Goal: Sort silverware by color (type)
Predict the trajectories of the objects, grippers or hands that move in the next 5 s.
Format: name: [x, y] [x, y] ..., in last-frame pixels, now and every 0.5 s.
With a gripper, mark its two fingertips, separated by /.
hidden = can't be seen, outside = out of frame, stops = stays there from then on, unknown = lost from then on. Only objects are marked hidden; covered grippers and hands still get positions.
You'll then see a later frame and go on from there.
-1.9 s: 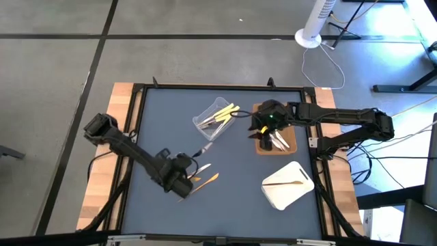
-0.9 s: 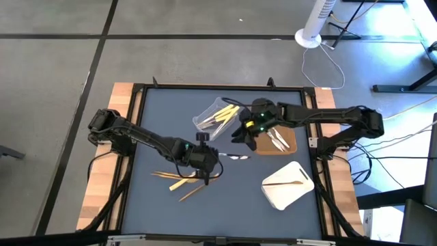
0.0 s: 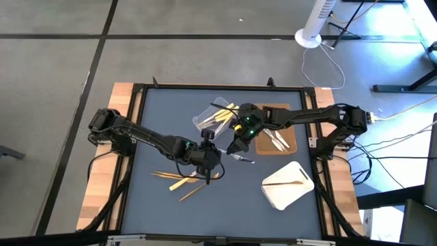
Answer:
silver metal knife: [236, 156] [236, 151] [237, 151] [237, 150] [238, 150] [238, 149] [240, 144] [249, 133] [266, 117] [272, 117] [273, 119]
robot's left gripper: [218, 149]/[218, 150] [218, 145]/[218, 146] [218, 145]/[218, 146] [218, 144]/[218, 146] [219, 143]/[219, 148] [218, 142]/[218, 147] [213, 142]/[213, 147] [209, 146]/[209, 151] stops
robot's right gripper: [227, 154]/[228, 152] [228, 155]/[228, 152] [228, 154]/[228, 152] [228, 152]/[228, 152] [227, 151]/[227, 151] [229, 152]/[229, 152] [236, 148]/[236, 148] [249, 139]/[249, 139] [268, 123]/[268, 123] [276, 120]/[277, 120] [274, 125]/[274, 124]

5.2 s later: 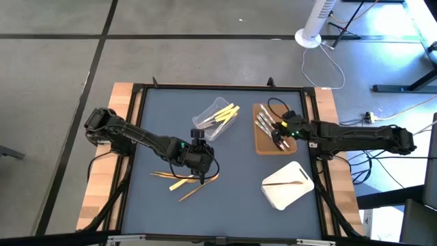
silver metal knife: [272, 120] [274, 122] [274, 125] [275, 127] [277, 128] stops
robot's left gripper: [209, 146]/[209, 151] [209, 146]/[209, 151] [209, 146]/[209, 151] [209, 146]/[209, 151] [209, 146]/[209, 151] [209, 146]/[209, 151] [209, 146]/[209, 151] [209, 147]/[210, 153] [208, 158]/[210, 165] [201, 181]/[203, 187] [197, 189]/[199, 195]
robot's right gripper: [272, 124]/[273, 124] [275, 126]/[275, 126] [275, 128]/[276, 128] [276, 130]/[277, 130] [277, 130]/[277, 130] [276, 131]/[278, 130] [275, 132]/[280, 129] [272, 132]/[277, 129] [272, 129]/[277, 125] [269, 125]/[274, 121] [261, 124]/[266, 119]

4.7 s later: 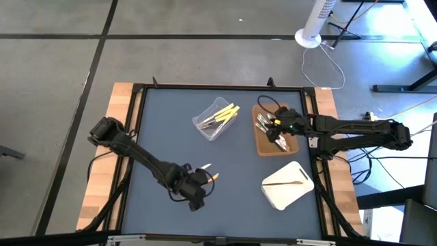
gold knife: [199, 187] [199, 187] [199, 187] [200, 187] [200, 188] [206, 186] [215, 182] [223, 179] [231, 176] [234, 170] [237, 167]
robot's left gripper: [199, 185]/[201, 192] [196, 189]/[199, 196] [194, 190]/[197, 196] [194, 190]/[196, 194] [196, 190]/[196, 190] [197, 190]/[197, 190] [204, 186]/[204, 186] [219, 182]/[219, 183] [227, 179]/[227, 179] [231, 172]/[231, 173] [234, 168]/[234, 168]
robot's right gripper: [266, 125]/[270, 121] [261, 124]/[265, 120] [260, 123]/[264, 119] [259, 124]/[263, 120] [259, 126]/[263, 122] [258, 134]/[260, 128] [258, 146]/[259, 139] [259, 157]/[259, 150] [254, 169]/[251, 161] [247, 173]/[244, 165] [245, 169]/[243, 161]

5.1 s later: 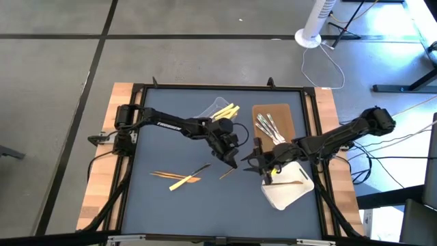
gold knife: [238, 166] [239, 166] [240, 167] [240, 166] [241, 165] [245, 170] [257, 179] [269, 182] [279, 182] stops
robot's right gripper: [244, 169]/[242, 161] [241, 169]/[238, 161] [241, 168]/[238, 161] [240, 166]/[239, 163] [240, 167]/[240, 166] [242, 170]/[242, 170] [254, 178]/[254, 178] [269, 186]/[269, 186] [275, 183]/[275, 183] [278, 180]/[278, 180] [280, 180]/[280, 179]

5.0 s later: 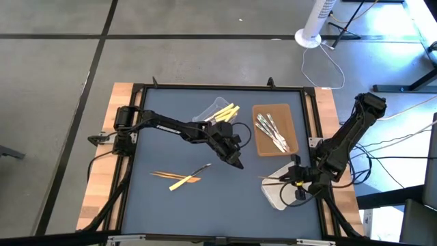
robot's left gripper: [241, 167]/[243, 168] [241, 167]/[243, 168] [241, 166]/[243, 168] [242, 164]/[243, 167] [237, 167]/[238, 169] [221, 160]/[222, 164] [196, 165]/[198, 169] [185, 181]/[187, 186] [181, 187]/[183, 191] [176, 186]/[179, 190] [176, 185]/[179, 190]
robot's right gripper: [280, 180]/[280, 179] [280, 180]/[280, 179] [281, 184]/[281, 179] [283, 188]/[282, 183] [284, 190]/[282, 185] [278, 182]/[277, 177] [270, 173]/[270, 168] [266, 168]/[265, 162] [260, 162]/[260, 157] [259, 165]/[259, 160] [259, 165]/[259, 160]

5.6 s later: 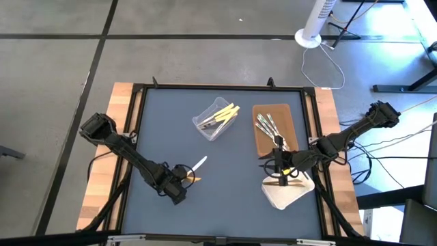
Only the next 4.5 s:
yellow-handled knife: [189, 173] [191, 175] [195, 176] [212, 170] [229, 158] [234, 155] [236, 155] stops
robot's left gripper: [176, 183]/[179, 187] [177, 183]/[178, 186] [181, 185]/[182, 187] [196, 181]/[198, 183] [214, 170]/[216, 172] [223, 167]/[224, 168] [225, 166]/[227, 168] stops
robot's right gripper: [259, 165]/[259, 160] [259, 165]/[259, 160] [259, 165]/[259, 160] [256, 168]/[255, 156] [252, 170]/[251, 158] [237, 162]/[237, 152] [235, 160]/[233, 150] [235, 160]/[233, 150] [234, 158]/[234, 153] [234, 156]/[234, 155]

